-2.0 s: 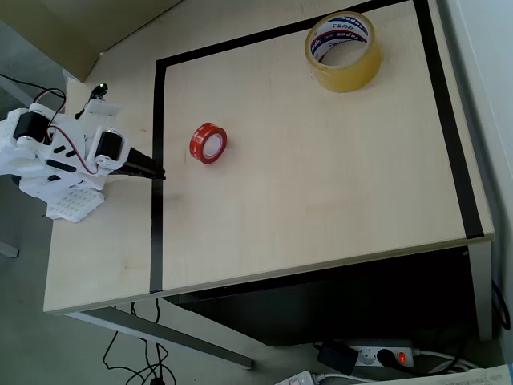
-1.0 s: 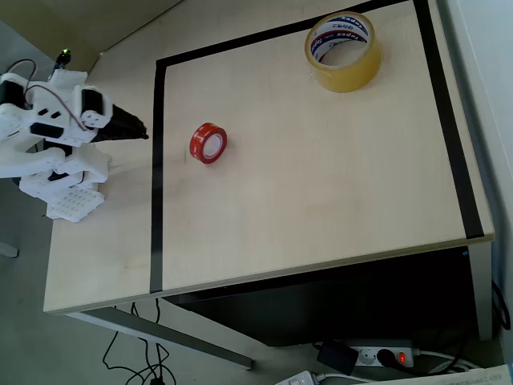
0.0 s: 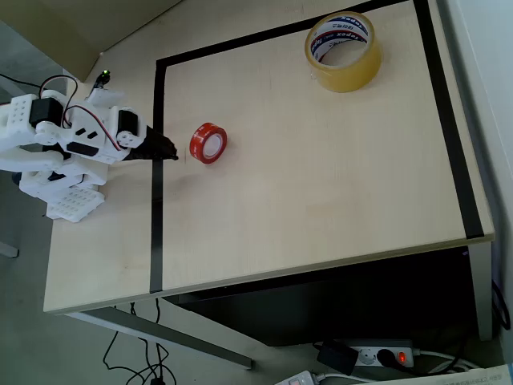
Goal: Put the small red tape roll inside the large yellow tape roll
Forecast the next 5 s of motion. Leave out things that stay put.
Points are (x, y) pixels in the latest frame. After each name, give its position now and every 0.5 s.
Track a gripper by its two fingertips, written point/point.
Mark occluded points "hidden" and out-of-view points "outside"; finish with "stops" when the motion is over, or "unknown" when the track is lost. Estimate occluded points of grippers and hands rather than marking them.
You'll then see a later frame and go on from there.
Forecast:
small red tape roll: (208, 144) (208, 144) (208, 144) (208, 144) (209, 144) (224, 138) (234, 135) (234, 135) (234, 135) (234, 135) (233, 129)
gripper: (178, 153)/(178, 153) (192, 167)/(192, 167) (192, 164)/(192, 164) (181, 155)/(181, 155) (195, 148)/(195, 148) (213, 141)/(213, 141) (210, 143)/(210, 143) (199, 146)/(199, 146) (208, 140)/(225, 128) (215, 147)/(237, 135) (220, 148)/(226, 145)

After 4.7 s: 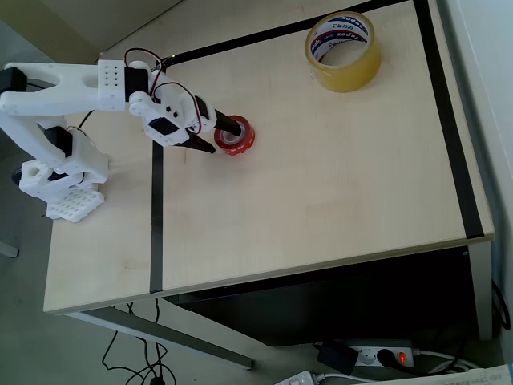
small red tape roll: (234, 135) (232, 126) (254, 77) (277, 29) (301, 8) (322, 26) (330, 42) (339, 58) stops
gripper: (218, 150)/(241, 138) (223, 139)/(229, 136) (229, 65)/(232, 58) (282, 55)/(287, 49) (307, 14)/(310, 6) (322, 46)/(326, 40) (324, 48)/(332, 33) (298, 53)/(299, 52) (232, 45)/(232, 45) (163, 65)/(163, 65) (166, 117)/(166, 117)

